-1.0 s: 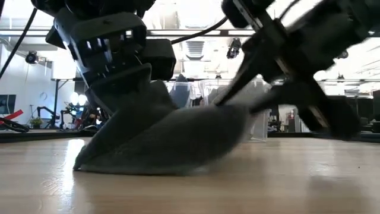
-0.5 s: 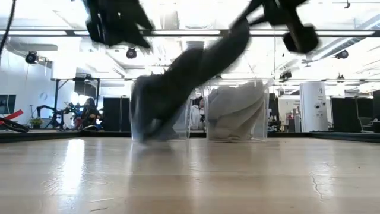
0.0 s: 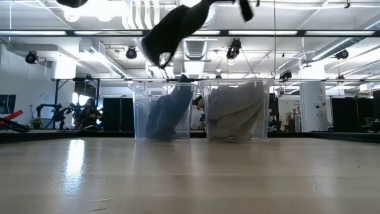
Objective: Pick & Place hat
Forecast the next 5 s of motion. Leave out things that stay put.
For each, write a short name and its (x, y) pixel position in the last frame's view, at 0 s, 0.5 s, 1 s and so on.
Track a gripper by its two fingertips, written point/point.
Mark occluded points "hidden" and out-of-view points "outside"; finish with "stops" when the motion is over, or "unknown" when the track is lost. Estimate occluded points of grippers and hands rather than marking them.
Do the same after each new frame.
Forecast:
dark grey knit hat: (172, 32) (169, 78) (166, 114) (164, 113) stops
robot's left gripper: outside (123, 4)/outside (125, 10)/outside (123, 12)/outside (129, 1)/outside outside outside (90, 19)/(81, 2) (94, 63)/(88, 49) (93, 68)/(88, 56) (95, 57)/(89, 49)
robot's right gripper: (204, 0)/(204, 0) (184, 48)/(184, 48) (168, 86)/(169, 87) (164, 61)/(171, 67) (183, 4)/(187, 13) (212, 6)/(216, 17) (266, 15)/(269, 26) (276, 22)/(275, 34) (281, 44)/(278, 56) (295, 99)/(292, 106) (297, 104)/(295, 111)

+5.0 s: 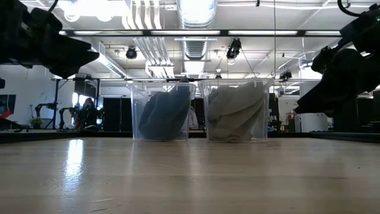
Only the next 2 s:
robot's right gripper: (297, 104)/(295, 111) (297, 104)/(295, 111) (297, 103)/(294, 110) (311, 35)/(300, 46) (323, 36)/(307, 46)

